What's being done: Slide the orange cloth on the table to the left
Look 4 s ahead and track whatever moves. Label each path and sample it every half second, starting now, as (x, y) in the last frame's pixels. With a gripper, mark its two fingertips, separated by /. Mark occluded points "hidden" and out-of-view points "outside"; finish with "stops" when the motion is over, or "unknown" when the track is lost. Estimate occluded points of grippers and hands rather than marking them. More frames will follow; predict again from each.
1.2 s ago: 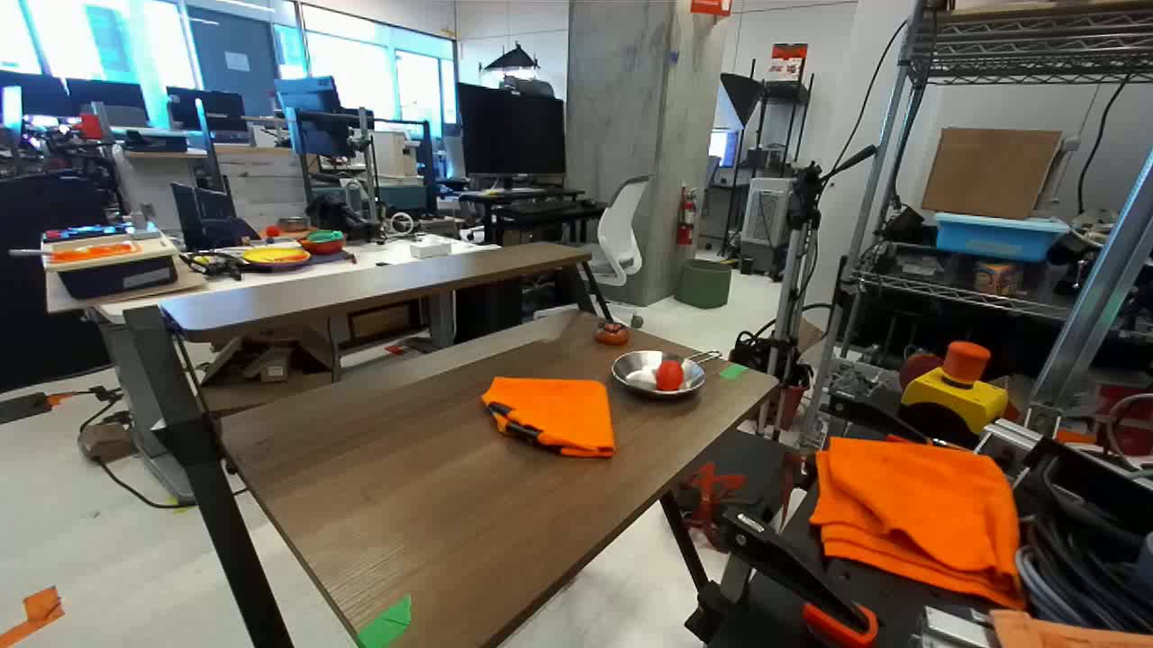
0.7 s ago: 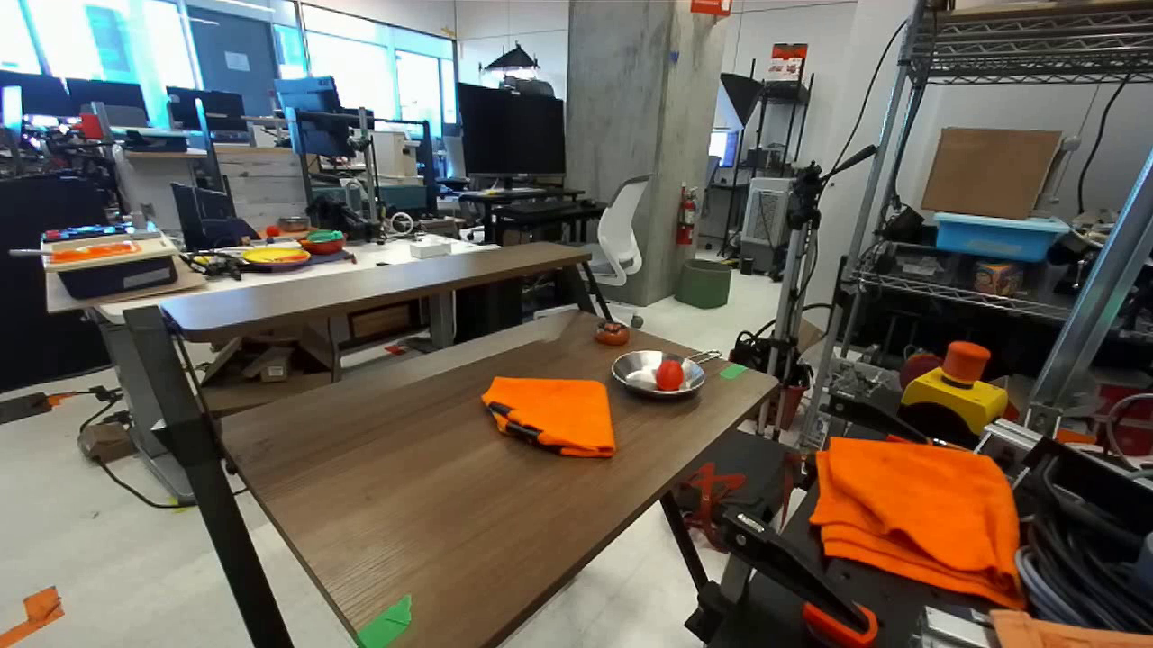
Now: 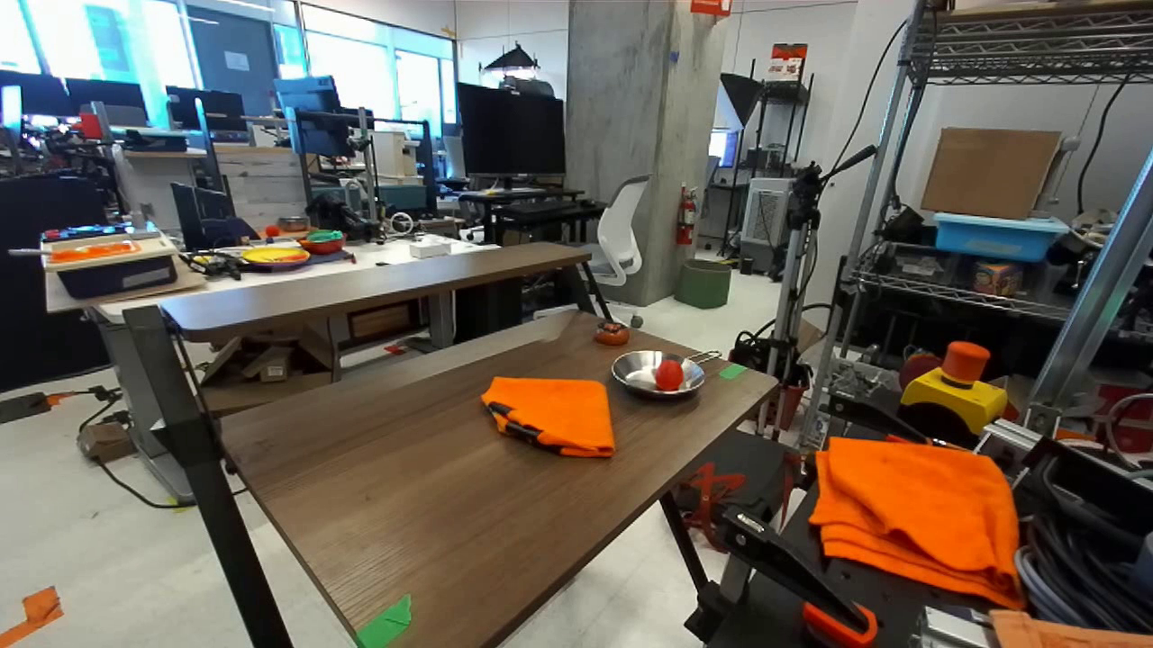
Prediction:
orange cloth with black stripes: (553, 414) (553, 414) (553, 414) (553, 414) (553, 414) (553, 414) (537, 426) (493, 459) (488, 463)
gripper: outside (733, 80)/(656, 51) (676, 180)/(604, 173) (661, 271)/(594, 275) (640, 327)/(576, 338) (618, 369)/(556, 386) (612, 399)/(551, 421) (546, 428)/(469, 455) (519, 431)/(436, 458)

